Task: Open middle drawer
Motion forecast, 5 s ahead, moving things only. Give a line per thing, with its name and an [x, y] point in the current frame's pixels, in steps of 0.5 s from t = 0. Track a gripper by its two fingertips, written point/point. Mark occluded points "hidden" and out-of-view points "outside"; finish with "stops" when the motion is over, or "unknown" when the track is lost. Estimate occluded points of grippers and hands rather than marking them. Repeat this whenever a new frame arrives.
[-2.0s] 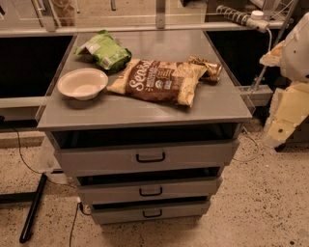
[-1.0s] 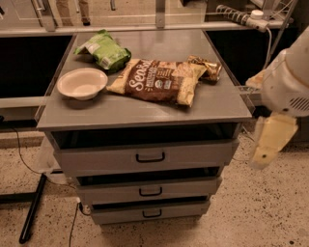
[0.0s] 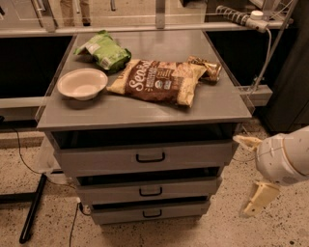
robot gripper: [234, 138]/[243, 215] [231, 143]/[240, 219] [228, 148]/[237, 222] [218, 159]/[223, 227] [209, 164]/[211, 226] [204, 165]/[202, 223] [202, 166]/[201, 224] [194, 170]/[194, 226] [192, 173]/[191, 224] [191, 171]/[189, 220] [193, 165]/[188, 206]

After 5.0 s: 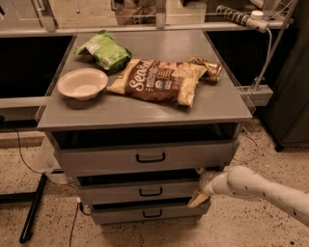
grey drawer with black handle: [150, 188] [150, 188] [150, 188] [150, 188] [150, 189] [150, 191] [150, 192] [150, 194] stops
robot gripper: [193, 165]/[188, 206] [193, 166]/[189, 208] [194, 167]/[190, 211] [192, 168]/[188, 209] [188, 171]/[186, 198] [187, 177]/[186, 193] [188, 180]/[187, 195] [188, 183]/[188, 200] [189, 181]/[188, 201] [190, 180]/[189, 202] [190, 183]/[189, 202]

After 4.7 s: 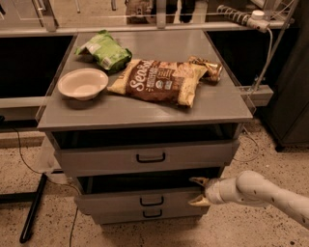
grey drawer with black handle: [150, 193] [150, 195] [150, 197] [150, 199] [150, 200] [150, 200] [150, 200] [150, 202] [151, 205] stops
robot gripper: [190, 179]/[189, 203] [190, 186]/[190, 202] [190, 189]/[190, 204] [191, 194]/[191, 208] [192, 196]/[192, 211] [192, 194]/[192, 209] [193, 194]/[193, 210] [196, 199]/[197, 215] [198, 207]/[199, 221] [199, 212]/[200, 224] [199, 213]/[200, 225]

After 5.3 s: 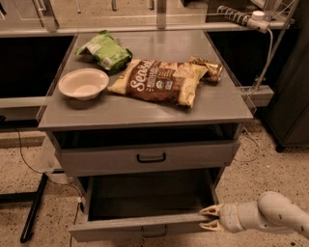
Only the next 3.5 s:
grey drawer with black handle: [151, 207] [151, 209] [151, 212] [151, 214] stops
robot gripper: [199, 213]/[200, 225] [197, 212]/[203, 236] [199, 220]/[202, 233] [204, 227]/[204, 240] [204, 232]/[204, 245] [204, 232]/[204, 245] [203, 223]/[211, 245] [203, 211]/[217, 245]

